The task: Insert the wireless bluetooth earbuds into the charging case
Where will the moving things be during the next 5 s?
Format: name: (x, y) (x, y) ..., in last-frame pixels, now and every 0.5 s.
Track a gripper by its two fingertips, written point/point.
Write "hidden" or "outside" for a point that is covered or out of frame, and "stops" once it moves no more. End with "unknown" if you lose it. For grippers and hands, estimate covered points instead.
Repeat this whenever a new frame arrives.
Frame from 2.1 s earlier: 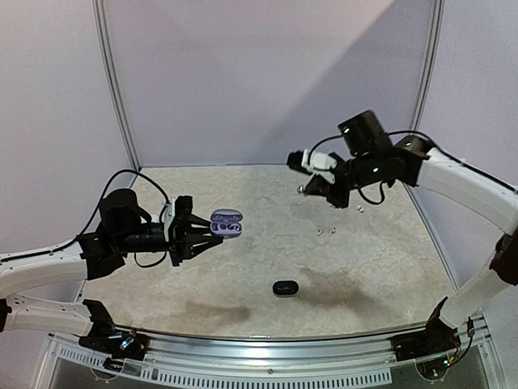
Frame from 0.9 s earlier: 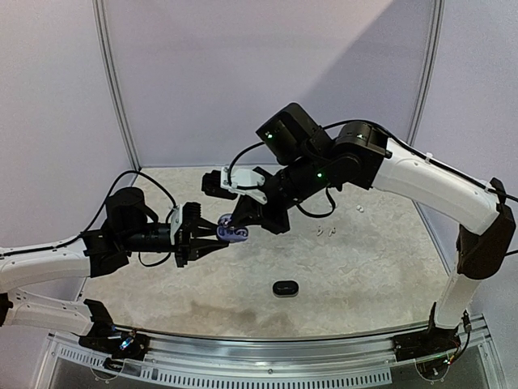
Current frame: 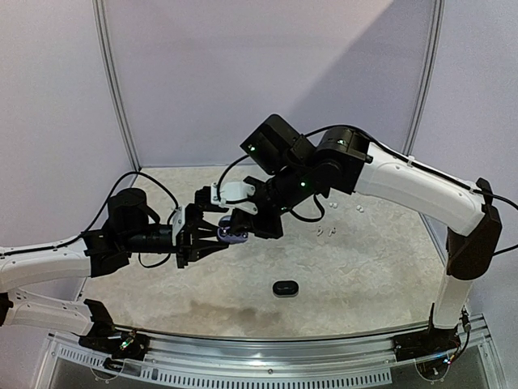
robot's right gripper: (230, 234)/(230, 230) (230, 238)/(229, 229) (229, 233)/(228, 219) (227, 222)/(226, 214) (224, 226)/(224, 221) (223, 227)/(223, 225) (221, 230)/(221, 227) (220, 229)/(220, 227) (218, 223)/(218, 222) (220, 221)/(220, 213) (227, 222)/(227, 217)

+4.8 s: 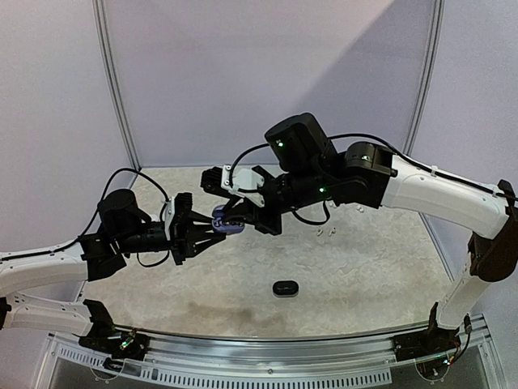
purple charging case: (228, 220) (228, 221) (228, 221) (228, 222) (228, 222) (228, 221) (223, 215) (218, 209) (222, 211) (228, 215) (250, 220)
robot's left gripper: (223, 225)/(225, 236) (223, 226)/(225, 237) (223, 226)/(225, 237) (223, 226)/(225, 237) (223, 226)/(225, 237) (223, 225)/(225, 236) (222, 222)/(224, 234) (220, 220)/(223, 231) (215, 212)/(218, 217) (225, 219)/(226, 226) (219, 206)/(226, 231)
robot's right gripper: (223, 219)/(224, 213) (229, 223)/(229, 220) (228, 224)/(228, 221) (226, 225)/(227, 222) (228, 227)/(228, 218) (230, 190)/(231, 179) (223, 213)/(225, 206) (245, 215)/(253, 187) (255, 224)/(265, 192) (233, 222)/(233, 207) (236, 219)/(237, 212)

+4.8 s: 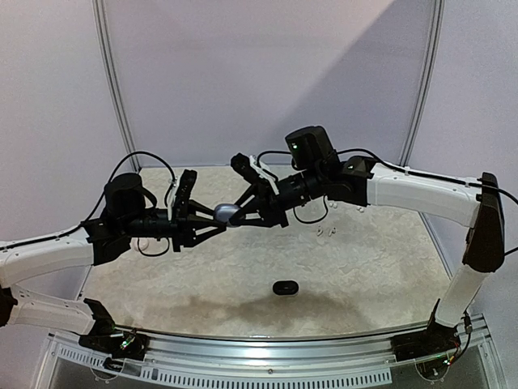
purple charging case: (228, 215) (296, 229) (311, 264) (320, 278) stops
robot's left gripper: (224, 218)/(225, 226) (210, 202)/(225, 227) (208, 204)/(223, 229) (207, 203)/(222, 228) (202, 195)/(215, 228) (143, 196)/(136, 221) (146, 200)/(140, 221) (148, 215)/(145, 228) (149, 217)/(146, 226) (211, 196)/(207, 212) (243, 209)/(241, 226)
robot's right gripper: (232, 221)/(231, 214) (295, 233)/(299, 232) (315, 277)/(320, 278) (319, 273)/(332, 272) (320, 227)/(345, 217) (335, 212)/(360, 197) (330, 209)/(356, 194) (323, 211)/(350, 194) (323, 197)/(351, 182) (325, 149)/(347, 149) (257, 210)/(270, 209)

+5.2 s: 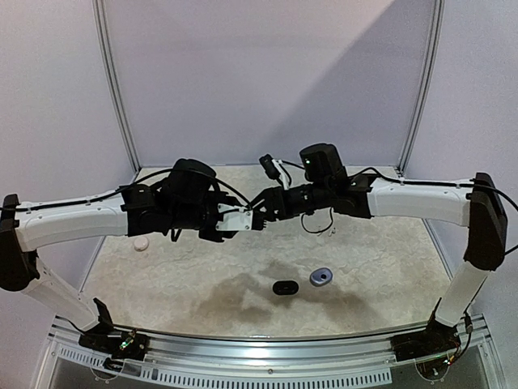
white charging case: hidden hidden (246, 185) (234, 175) (203, 212) (196, 221) (193, 223) (190, 224) (191, 225) (194, 232) (195, 231)
robot's left gripper: (242, 209)/(241, 226) (240, 206)/(240, 225) (207, 183)/(222, 224) (159, 196)/(177, 212) (181, 213)/(184, 237) (184, 220)/(185, 238) (185, 224)/(186, 233) (185, 226)/(186, 233) (185, 226)/(187, 234) (187, 234)/(188, 243) (188, 234)/(189, 242)
robot's right gripper: (243, 214)/(253, 213) (240, 217)/(243, 217) (246, 201)/(250, 201) (234, 174)/(238, 173) (205, 216)/(206, 210) (199, 228)/(198, 220) (193, 229)/(193, 222) (193, 230)/(192, 223) (192, 233)/(193, 217) (191, 225)/(193, 209) (192, 223)/(195, 207)

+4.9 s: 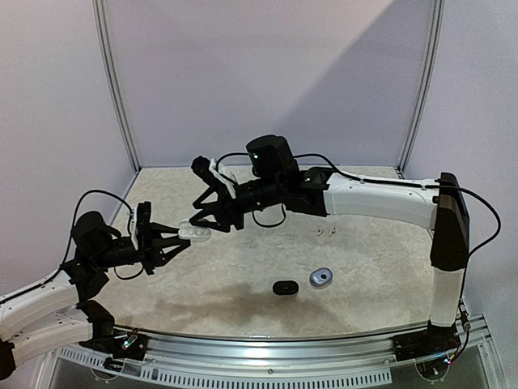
white charging case: (194, 231) (197, 230) (197, 229) (197, 229) (197, 229) (197, 229) (197, 229) (197, 231) (198, 240) (198, 244) (197, 245)
white earbud: hidden hidden (360, 209) (360, 209) (360, 209) (359, 210) (357, 209) (336, 194) (242, 202) (211, 231) (205, 244)
robot's left gripper: (188, 234)/(189, 242) (190, 234)/(191, 241) (190, 234)/(191, 240) (190, 233)/(191, 240) (190, 234)/(192, 240) (190, 234)/(192, 240) (190, 233)/(192, 239) (190, 235)/(192, 242) (191, 243)/(192, 252) stops
robot's right gripper: (191, 223)/(195, 207) (193, 220)/(196, 203) (310, 153)/(322, 154) (367, 189)/(373, 188) (363, 206)/(368, 205) (358, 207)/(363, 206) (357, 206)/(357, 205) (345, 199)/(346, 199) (241, 194)/(241, 193) (213, 235)/(213, 234) (209, 245)/(209, 244)

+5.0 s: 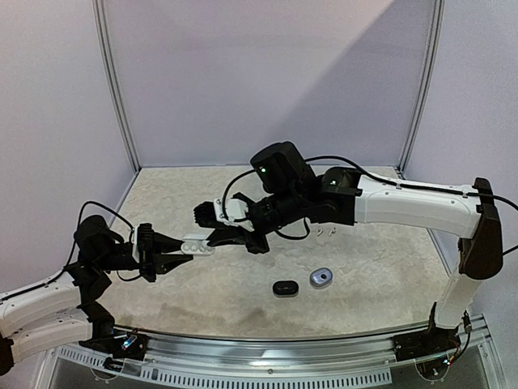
white earbud: hidden hidden hidden hidden (333, 205) (333, 205) (333, 206) (333, 207) (337, 214) (343, 220) (349, 223)
robot's right gripper: (209, 245)/(209, 243) (208, 248)/(207, 246) (207, 249)/(206, 241) (209, 242)/(208, 231) (268, 143)/(273, 135) (334, 178)/(338, 177) (333, 199)/(336, 198) (331, 203)/(334, 202) (332, 212)/(336, 211) (337, 215)/(341, 214) (346, 220)/(351, 219)

